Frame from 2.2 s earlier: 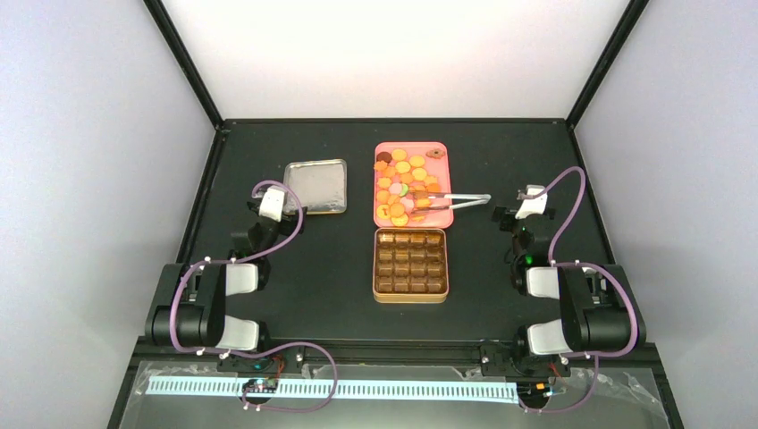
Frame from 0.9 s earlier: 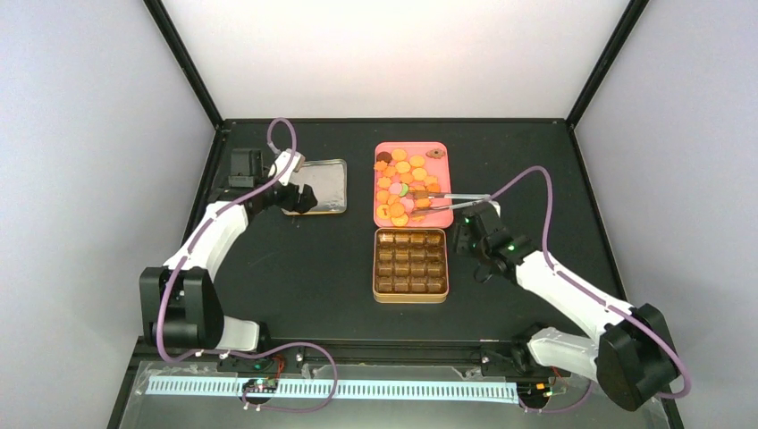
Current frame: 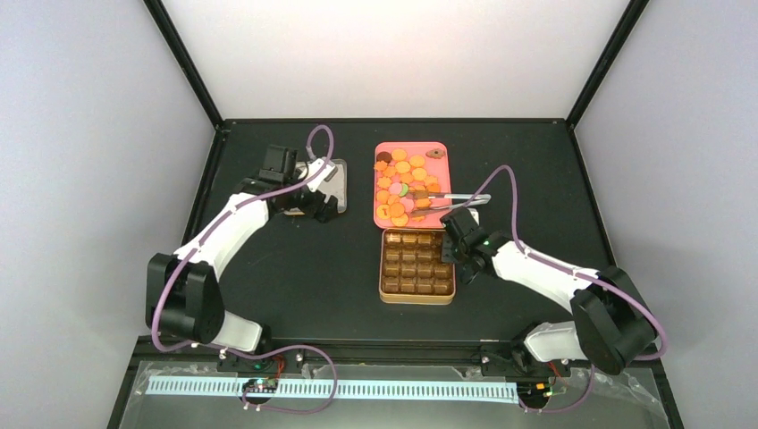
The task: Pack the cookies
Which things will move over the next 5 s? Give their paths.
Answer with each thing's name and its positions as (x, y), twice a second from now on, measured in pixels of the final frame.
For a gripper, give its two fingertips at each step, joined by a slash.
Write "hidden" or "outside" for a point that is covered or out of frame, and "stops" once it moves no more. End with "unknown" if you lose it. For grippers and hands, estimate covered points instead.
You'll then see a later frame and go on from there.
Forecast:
pink cookie tray: (412, 185) (412, 185) (412, 185) (412, 185) (412, 185) (412, 185) (412, 185) (412, 185) (409, 189) (399, 202) (389, 214)
gold compartment tin: (417, 265) (439, 262) (451, 265) (451, 265) (455, 266) (465, 268) (471, 269) stops
white-handled metal tongs: (449, 201) (449, 201) (449, 201) (449, 201) (449, 201) (449, 201) (449, 201) (449, 201) (445, 206) (435, 220) (424, 234)
round orange cookie: (397, 210) (397, 210) (397, 210) (397, 210) hidden hidden (397, 210) (397, 210) (392, 214) (380, 226) (367, 238)
robot's left gripper: (322, 182)/(345, 203) (341, 177)/(363, 198) (355, 177)/(377, 196) (359, 182)/(380, 194) (352, 180)/(374, 190) (364, 182)/(381, 189) (370, 187)/(384, 193) (375, 190)/(384, 194) (380, 195)/(384, 196) (371, 200)/(372, 200) (355, 218)/(355, 218)
robot's right gripper: (449, 243)/(453, 243) (476, 239)/(476, 239) (482, 237)/(507, 239) (418, 219)/(433, 219) (412, 230)/(416, 230) (431, 243)/(434, 242) (426, 215)/(438, 215) (454, 202)/(465, 204) (463, 204)/(473, 206) (464, 208)/(473, 210) (462, 211)/(471, 212)

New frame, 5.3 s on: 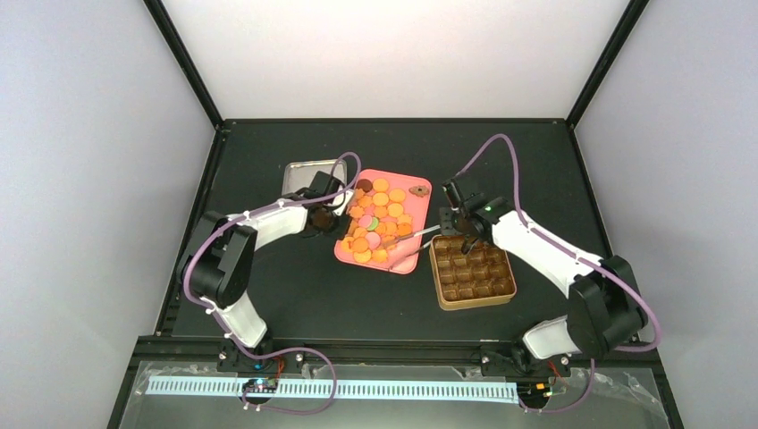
gold compartment tin: (473, 270) (473, 270) (473, 270) (473, 270) (473, 270) (473, 270) (485, 282) (490, 287) (490, 287) (488, 285) (476, 277)
white-handled metal tongs: (418, 242) (420, 242) (420, 242) (420, 242) (420, 242) (422, 241) (420, 241) (386, 215) (360, 201) (346, 194) (335, 191)
robot's left gripper: (349, 225)/(349, 225) (342, 242)/(345, 243) (341, 242)/(355, 251) (385, 238)/(394, 258) (398, 248)/(404, 262) (405, 249)/(406, 252) (405, 244)/(405, 244) (379, 191)/(379, 191) (358, 177)/(358, 177) (339, 169)/(339, 169) (328, 166)/(328, 166)
robot's right gripper: (446, 216)/(457, 215) (421, 214)/(433, 212) (406, 226)/(424, 213) (432, 185)/(467, 180) (456, 196)/(492, 198) (460, 195)/(494, 199) (464, 192)/(496, 197) (468, 197)/(496, 202) (443, 251)/(468, 252) (428, 255)/(444, 255) (422, 220)/(432, 221)

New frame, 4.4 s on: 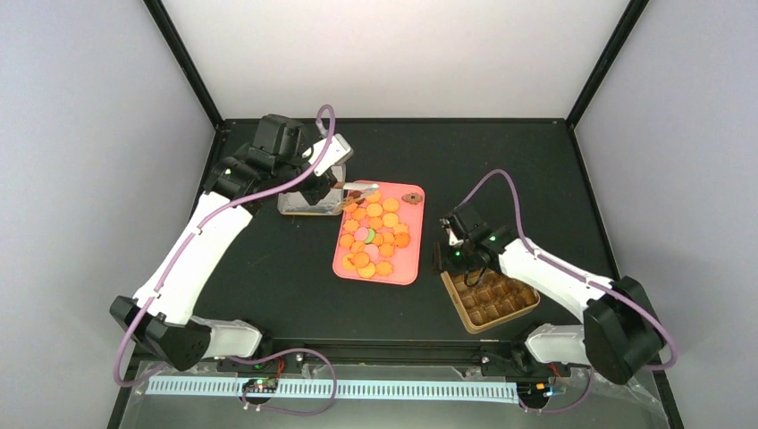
gold compartment tin: (490, 287) (479, 279) (471, 273) (468, 270) (464, 263) (457, 251) stops
white-handled metal tongs: (348, 194) (337, 191) (331, 191) (333, 195) (336, 198) (340, 201) (360, 201) (386, 173) (383, 177) (380, 180) (379, 191)
robot's left gripper: (343, 169)/(343, 169) (330, 166)/(330, 166) (325, 170)/(325, 170) (328, 175)/(328, 175) (328, 174)/(328, 174) (331, 177)/(331, 177) (340, 175)/(340, 175) (353, 144)/(353, 144) (359, 159)/(359, 159) (359, 168)/(359, 168) (357, 175)/(357, 175)
robot's right gripper: (429, 258)/(448, 257) (422, 229)/(433, 230) (423, 203)/(431, 205) (427, 231)/(440, 233) (425, 238)/(427, 238) (416, 216)/(424, 217) (395, 188)/(420, 192) (399, 187)/(408, 185) (420, 160)/(417, 159) (426, 144)/(418, 146) (413, 148)/(413, 151)

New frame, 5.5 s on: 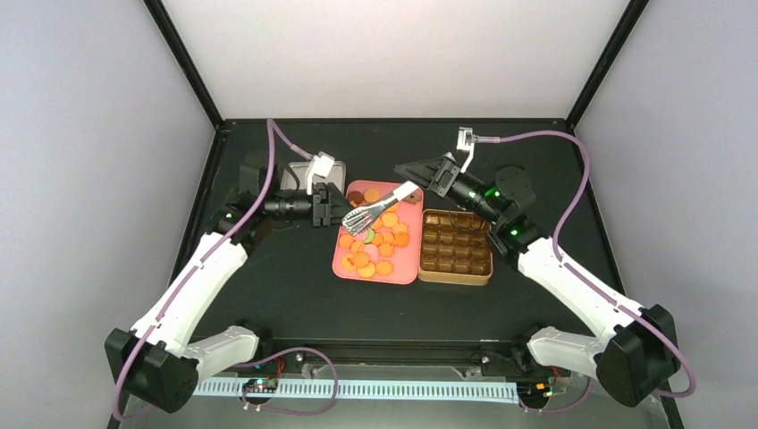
white-handled metal tongs: (379, 207) (384, 229) (378, 233) (376, 228) (374, 222) (373, 216) (374, 219) (374, 221) (384, 216) (389, 216) (391, 222)
robot's left gripper: (361, 199)/(365, 206) (383, 223)/(383, 229) (388, 226)/(387, 231) (385, 230)/(385, 230) (380, 228)/(380, 228) (377, 228)/(377, 228) (377, 227)/(377, 227) (374, 233)/(374, 233) (363, 201)/(368, 222) (304, 213)/(319, 230) (325, 230)/(334, 249)
robot's right gripper: (404, 151)/(408, 153) (380, 159)/(388, 162) (366, 161)/(373, 164) (363, 162)/(372, 163) (391, 179)/(396, 172) (381, 185)/(381, 174) (372, 194)/(370, 185) (368, 195)/(368, 191) (378, 192)/(380, 188) (384, 195)/(389, 192) (384, 201)/(388, 199)

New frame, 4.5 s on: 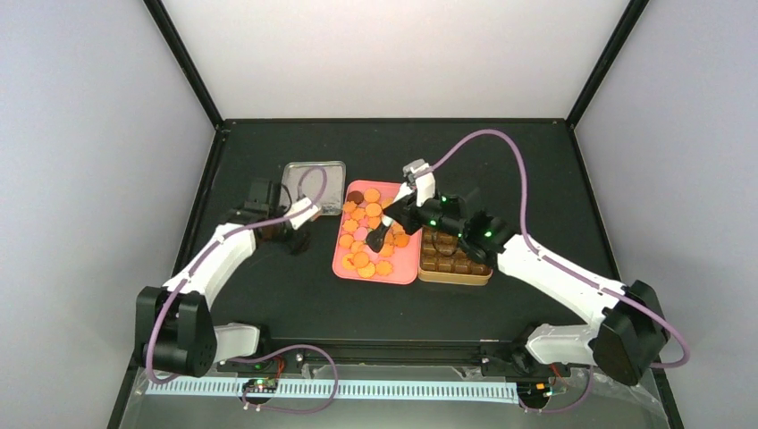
white-handled metal tongs: (390, 216) (391, 223) (406, 225) (391, 231) (380, 236) (376, 238) (372, 240) (389, 227) (407, 213) (436, 205) (437, 206)
round orange cookie: (360, 260) (360, 260) (366, 260) (366, 260) (366, 260) (366, 260) (366, 260) (381, 242) (397, 224) (426, 214) (430, 217)
robot's left gripper: (304, 219)/(318, 236) (328, 231)/(336, 250) (346, 240)/(350, 262) (329, 240)/(337, 265) (306, 231)/(319, 255) (305, 228)/(319, 252) stops
robot's right gripper: (383, 196)/(387, 194) (386, 201)/(390, 199) (399, 205)/(404, 203) (389, 207)/(394, 204) (369, 214)/(379, 209) (358, 220)/(368, 214) (357, 225)/(368, 218) (352, 233)/(361, 227) (371, 213)/(381, 208) (436, 183)/(447, 181) (438, 183)/(448, 182)

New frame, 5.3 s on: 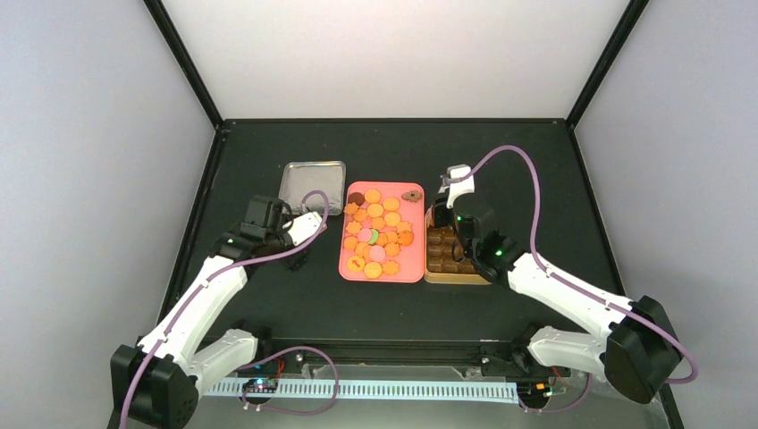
white-handled metal tongs: (438, 206) (442, 203) (437, 204) (417, 209) (396, 221) (383, 233) (380, 236) (380, 238) (383, 247) (391, 279) (399, 311)
robot's left gripper: (304, 224)/(320, 248) (305, 224)/(320, 247) (304, 229)/(319, 252) (316, 221)/(330, 247) (353, 229)/(358, 259) (365, 245)/(363, 260) (366, 256)/(365, 260) (370, 258)/(367, 270) (372, 260)/(367, 278) stops
robot's right gripper: (434, 182)/(450, 180) (439, 176)/(450, 174) (440, 173)/(449, 172) (423, 166)/(429, 164) (397, 182)/(400, 177) (383, 193)/(385, 188) (379, 198)/(380, 192) (377, 197)/(378, 192) (376, 198)/(377, 189) (377, 198)/(380, 188) (379, 194)/(382, 183)

